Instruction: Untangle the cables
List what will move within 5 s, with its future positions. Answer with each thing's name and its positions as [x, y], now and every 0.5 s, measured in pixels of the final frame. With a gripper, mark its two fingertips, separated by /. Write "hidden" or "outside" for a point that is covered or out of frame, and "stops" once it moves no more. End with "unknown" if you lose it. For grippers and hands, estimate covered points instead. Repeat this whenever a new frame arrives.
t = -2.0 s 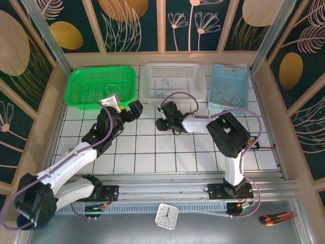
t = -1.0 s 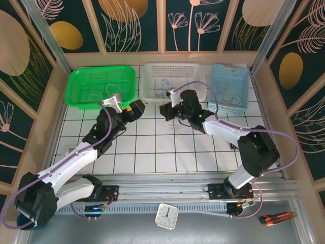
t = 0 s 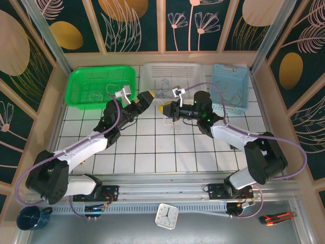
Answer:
white cable: [163, 111] [160, 114] [156, 117] [156, 111] [151, 95] [138, 78] [120, 74] [105, 73] [101, 85] [101, 90] [101, 90]
robot's left gripper: [147, 100]/[153, 93] [151, 103]/[154, 96] [151, 101]/[154, 95] [149, 97]/[151, 95] [150, 82]/[150, 82] [148, 61]/[148, 61] [116, 42]/[116, 42] [94, 43]/[94, 43] [85, 67]/[96, 58] [86, 65]/[97, 53] [112, 87]/[123, 79]
robot's right gripper: [159, 108]/[159, 108] [156, 108]/[156, 108] [149, 113]/[149, 113] [151, 117]/[151, 117] [148, 123]/[149, 122] [143, 121]/[144, 120] [147, 121]/[149, 120] [156, 114]/[160, 113] [172, 115]/[178, 115] [176, 119]/[184, 119] [177, 124]/[187, 125]

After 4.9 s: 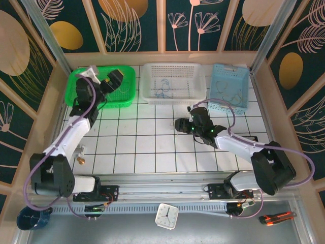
white cable: [175, 128] [175, 128] [175, 126] [171, 119] [166, 112] [165, 103] [163, 96] [159, 90] [152, 89] [147, 89] [153, 89]
robot's left gripper: [107, 80]/[119, 72] [127, 105]/[137, 99] [127, 105]/[137, 99] [130, 107]/[138, 99] [137, 104]/[140, 95] [138, 112]/[143, 107] [143, 113]/[146, 108] [147, 104]/[149, 99] [148, 101]/[149, 97] [148, 99]/[148, 97] [149, 97]/[149, 97]
robot's right gripper: [177, 123]/[187, 123] [176, 129]/[185, 129] [176, 130]/[176, 130] [174, 114]/[174, 114] [171, 106]/[171, 106] [170, 95]/[170, 95] [169, 90]/[169, 90] [161, 81]/[161, 81] [153, 79]/[153, 79] stops

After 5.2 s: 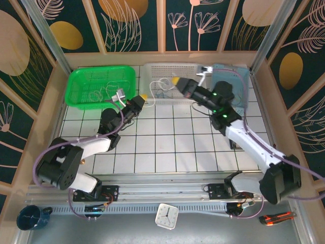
white cable: [158, 89] [161, 91] [142, 71] [124, 55] [113, 61] [107, 78] [105, 88] stops
robot's left gripper: [146, 95]/[146, 95] [117, 76]/[117, 76] [109, 54]/[109, 54] [99, 26]/[99, 26] [91, 27]/[91, 27] [89, 48]/[89, 48] [78, 68]/[90, 57] [86, 71]/[97, 63] [87, 96]/[104, 92] [79, 110]/[98, 105] [85, 116]/[103, 112]
robot's right gripper: [173, 79]/[173, 79] [207, 91]/[207, 91] [207, 98]/[207, 98] [198, 94]/[203, 97] [199, 98]/[204, 101] [200, 101]/[206, 104] [200, 102]/[206, 105] [201, 103]/[212, 107] [211, 108]/[226, 114] [221, 111]/[238, 116] [218, 115]/[236, 118]

